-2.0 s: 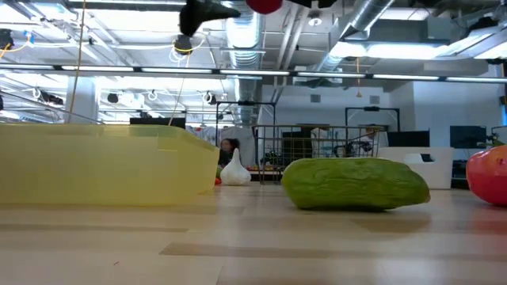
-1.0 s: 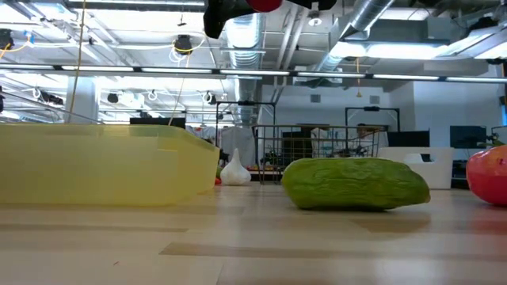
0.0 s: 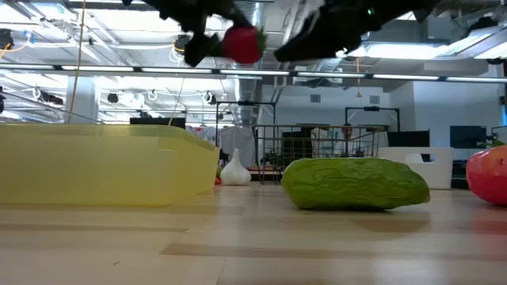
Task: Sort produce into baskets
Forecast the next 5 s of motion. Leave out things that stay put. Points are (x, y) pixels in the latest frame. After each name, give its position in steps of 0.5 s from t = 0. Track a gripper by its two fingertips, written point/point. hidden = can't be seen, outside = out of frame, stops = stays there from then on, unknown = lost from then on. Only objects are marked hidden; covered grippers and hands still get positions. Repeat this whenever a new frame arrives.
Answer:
red radish: (243, 44) (121, 76) (84, 84) (48, 92) hidden hidden hidden hidden hidden hidden hidden
light green wrinkled gourd: (354, 184) (354, 184) (354, 184) (354, 184) (354, 184) (354, 184) (347, 170) (329, 135) (313, 109) (301, 94) (310, 106)
robot's left gripper: (243, 57)/(252, 32) (124, 93)/(132, 69) (48, 97)/(49, 88) (52, 98)/(56, 92) (51, 99)/(55, 90) (65, 102)/(71, 90) (72, 102)/(80, 90) (95, 103)/(104, 89) (145, 98)/(161, 84) (169, 96)/(184, 84) (188, 88)/(201, 79)
robot's right gripper: (280, 61)/(278, 57) (317, 113)/(308, 105) (322, 117)/(313, 110) (323, 113)/(314, 113) (335, 103)/(319, 111) (367, 108)/(340, 125) (377, 184)/(345, 184) (364, 186)/(346, 186) (315, 96)/(308, 105) (300, 104)/(304, 106) (307, 114)/(314, 114)

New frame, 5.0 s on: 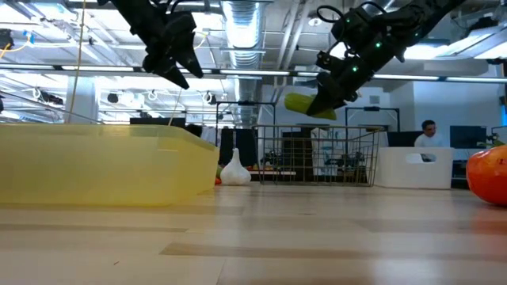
light green wrinkled gourd: (310, 106) (310, 106) (322, 165) (320, 170) (318, 174) (318, 174) (318, 174) (318, 174) (318, 174) (318, 174) (323, 174)
dark green cucumber: (204, 174) (204, 174) (204, 174) (204, 174) (204, 174) (204, 174) (212, 162) (233, 123) (261, 99) (291, 124) (303, 151)
robot's left gripper: (188, 88)/(201, 79) (197, 117)/(206, 116) (199, 152)/(206, 156) (207, 149)/(212, 153) (209, 168)/(212, 174) (210, 171)/(211, 174) (218, 160)/(220, 161) (232, 113)/(234, 114) (275, 77)/(277, 75) (309, 89)/(312, 87) (308, 106)/(317, 102)
robot's right gripper: (307, 114)/(314, 114) (307, 114)/(314, 114) (306, 114)/(314, 114) (306, 114)/(314, 114) (306, 113)/(314, 114) (306, 113)/(314, 114) (308, 92)/(316, 94) (319, 62)/(324, 67) (336, 69)/(337, 77) (360, 66)/(352, 77) (382, 62)/(366, 77)

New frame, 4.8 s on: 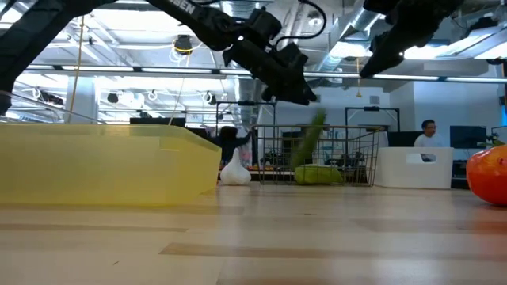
light green wrinkled gourd: (318, 174) (330, 174) stops
dark green cucumber: (308, 139) (296, 168) (297, 173) stops
red tomato: (499, 175) (499, 175) (499, 175) (499, 175) (499, 175) (501, 175) (505, 174) (505, 174) (501, 171) (486, 163) (452, 151)
robot's left gripper: (309, 102)/(315, 99) (308, 102)/(318, 97) (308, 97)/(318, 93) (306, 102)/(315, 97) (306, 102)/(315, 97) (306, 102)/(315, 97) (306, 102)/(315, 98) (306, 102)/(315, 98) (306, 102)/(315, 98) (304, 96)/(312, 92) (266, 64)/(270, 59)
robot's right gripper: (373, 63)/(362, 77) (391, 65)/(371, 80) (404, 65)/(383, 86) (447, 85)/(417, 102) (457, 80)/(425, 102) (490, 94)/(441, 123) outside/(472, 152) outside/(498, 185) outside outside/(505, 184) (424, 157)/(396, 149)

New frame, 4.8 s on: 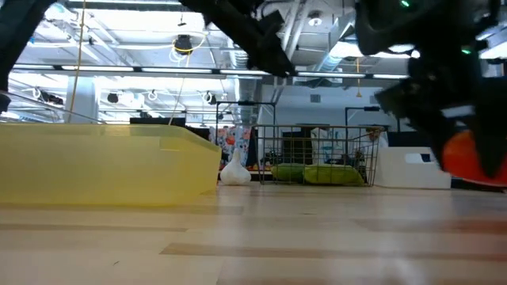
red tomato: (478, 158) (412, 142) (347, 126) (282, 110) (260, 88) (242, 67) (231, 32) (225, 11) hidden hidden hidden
robot's left gripper: (287, 76)/(294, 72) (227, 51)/(230, 43) (176, 70)/(180, 59) (170, 90)/(175, 72) (193, 80)/(201, 57) (203, 74)/(214, 43) (212, 51)/(218, 16) (197, 14)/outside outside outside outside
robot's right gripper: (489, 173)/(446, 166) (342, 137)/(329, 132) (277, 112)/(276, 108) (266, 105)/(268, 102) (242, 79)/(248, 79) (226, 51)/(236, 55) (216, 17)/(228, 23) outside outside outside outside

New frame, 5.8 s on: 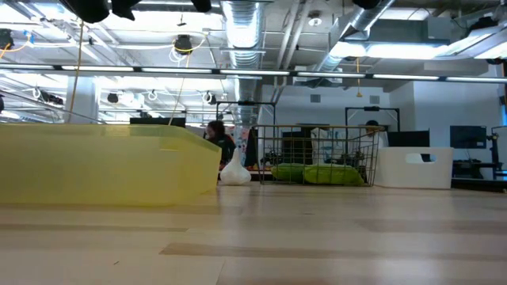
red tomato: hidden hidden hidden hidden hidden (236, 16) (131, 61) (22, 92) (27, 103) (27, 110) (25, 113)
robot's left gripper: outside outside outside outside outside (244, 36)/(242, 2) (121, 77)/(132, 42) (9, 103)/(26, 89) (22, 109)/(38, 101) (20, 110)/(41, 99) (21, 110)/(42, 99)
robot's right gripper: outside outside outside outside outside outside (308, 11)/(298, 28) (296, 59)/(286, 70) (299, 76)/(288, 84) (323, 69)/(303, 84) (386, 48)/(343, 82)

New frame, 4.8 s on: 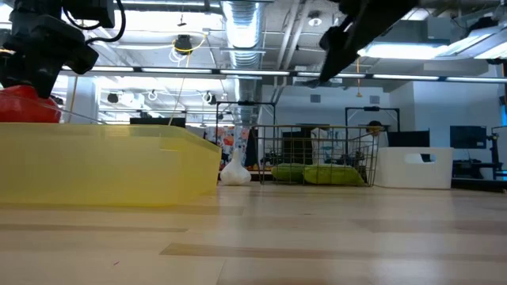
orange carrot: hidden hidden hidden hidden (497, 204) (441, 143) (402, 102) (398, 102) (394, 103) (399, 132) hidden
robot's left gripper: (21, 110)/(42, 99) (24, 111)/(44, 101) (25, 111)/(46, 101) (28, 112)/(48, 102) (32, 112)/(52, 103) (40, 107)/(59, 96) (120, 81)/(135, 56) (167, 93)/(184, 78) (209, 115)/(225, 105) (217, 113)/(233, 103) (214, 114)/(230, 106)
robot's right gripper: (351, 54)/(323, 81) (466, 113)/(381, 134) outside/(439, 163) outside/(472, 190) outside/(505, 212) (494, 163)/(459, 163) (397, 92)/(386, 92) (385, 87)/(383, 85) (395, 106)/(399, 104) (401, 133)/(405, 130) (410, 151)/(414, 146)

